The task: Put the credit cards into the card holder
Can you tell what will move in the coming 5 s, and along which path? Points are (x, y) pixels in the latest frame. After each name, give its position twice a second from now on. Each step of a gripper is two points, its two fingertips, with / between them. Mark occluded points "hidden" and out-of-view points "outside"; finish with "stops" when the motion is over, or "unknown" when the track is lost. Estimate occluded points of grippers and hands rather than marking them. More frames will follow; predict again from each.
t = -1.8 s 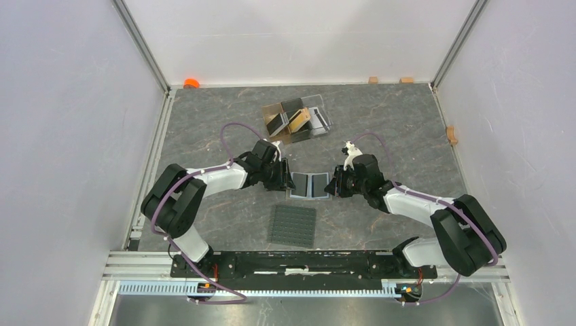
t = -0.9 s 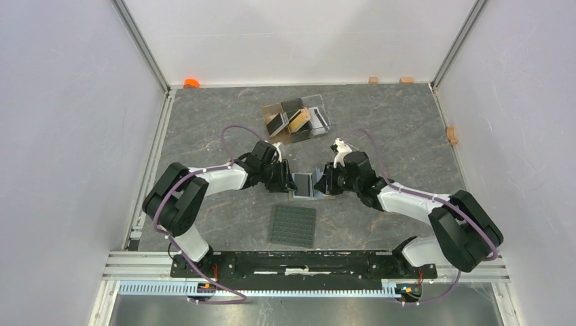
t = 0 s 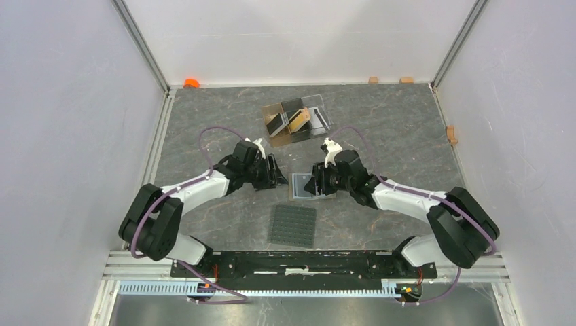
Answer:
robot's left gripper: (276, 185)/(287, 182) (271, 148)/(286, 144) (273, 123)/(290, 120) (271, 124)/(288, 121) (275, 126)/(289, 124) (279, 127)/(290, 124) (282, 126)/(288, 125) (276, 129)/(281, 128) (276, 127)/(288, 125) (276, 130)/(292, 128) (281, 130)/(294, 128)
robot's right gripper: (305, 187)/(314, 184) (327, 171)/(345, 167) (340, 169)/(361, 164) (337, 172)/(357, 166) (336, 171)/(355, 166) stops

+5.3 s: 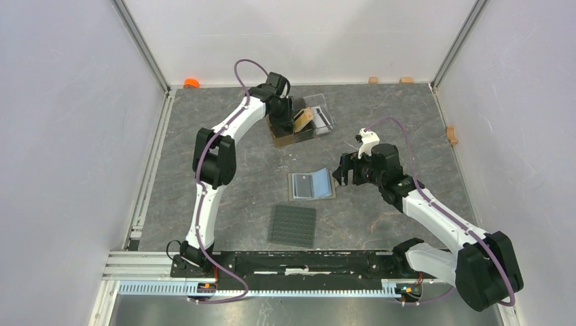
black credit card: hidden hidden (280, 125) (279, 124) (277, 121) (280, 126) (306, 181) (313, 190) (317, 191) stops
robot's left gripper: (286, 128)/(295, 127) (290, 127)/(293, 126) (285, 128)/(285, 128) (278, 128)/(278, 128) (272, 122)/(272, 122) (279, 121)/(279, 121) (302, 174)/(302, 174) (307, 179)/(307, 180) (288, 180)/(302, 180) stops
robot's right gripper: (334, 173)/(352, 168) (334, 173)/(352, 168) (334, 173)/(352, 168) (334, 174)/(353, 169) (335, 173)/(353, 168) (329, 168)/(346, 157) (315, 175)/(320, 161) (310, 183)/(310, 183) (318, 188)/(318, 188) stops

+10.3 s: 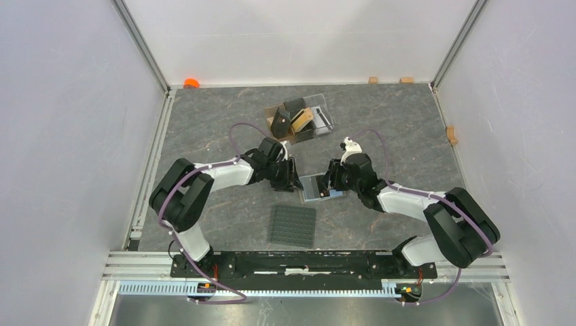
robot's left gripper: (294, 190)/(303, 188) (300, 192)/(306, 190) (302, 192)/(307, 190) (302, 192)/(307, 190) (293, 186)/(307, 182) (293, 125)/(310, 120) (300, 120)/(316, 115) (300, 122)/(316, 118) (306, 120)/(317, 117) (307, 119)/(312, 118) (303, 119)/(307, 119)
robot's right gripper: (322, 179)/(331, 178) (319, 187)/(326, 186) (314, 187)/(320, 186) (310, 186)/(316, 185) (313, 172)/(325, 168) (333, 156)/(352, 151) (335, 163)/(354, 158) (336, 164)/(355, 160) stops

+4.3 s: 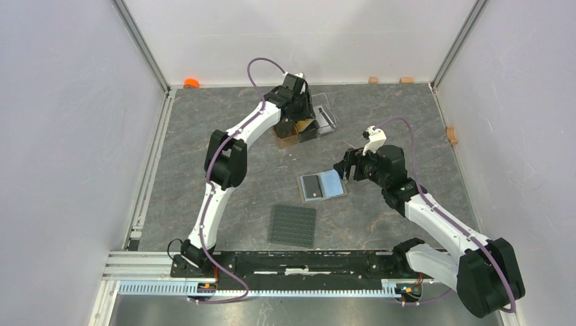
robot's left gripper: (307, 119)/(315, 118) (306, 119)/(309, 118) (301, 121)/(307, 120) (296, 121)/(305, 120) (293, 122)/(304, 119) (296, 115)/(297, 115) (293, 113)/(303, 110) (301, 115)/(317, 113) (304, 119)/(319, 117) (310, 116)/(315, 116) (306, 113)/(309, 113)

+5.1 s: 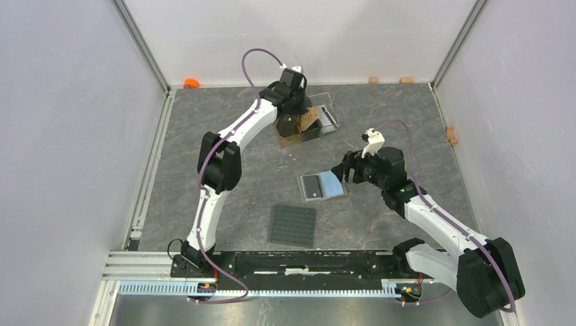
gold credit card: (301, 117) (299, 114) (296, 118) (292, 129) (299, 119) (309, 149) (317, 174) (318, 180) (317, 184) (316, 189) (318, 192)
gold card with black stripe: hidden hidden (297, 118) (293, 134) (300, 156) (302, 162) stops
robot's left gripper: (306, 112)/(306, 112) (297, 105)/(297, 105) (295, 103)/(295, 103) (283, 120)/(283, 120) (284, 109)/(284, 109) (304, 151)/(304, 151) (310, 170)/(310, 170) (315, 175)/(316, 177) (315, 174)/(315, 174) (316, 190)/(316, 190) (318, 195)/(318, 195)
robot's right gripper: (333, 168)/(349, 164) (334, 169)/(351, 165) (334, 167)/(351, 163) (321, 145)/(335, 136) (321, 147)/(335, 139) (320, 166)/(329, 154) (319, 180)/(319, 179) (319, 176)/(319, 176) (320, 175)/(328, 166) (338, 173)/(355, 167) (340, 176)/(351, 172)

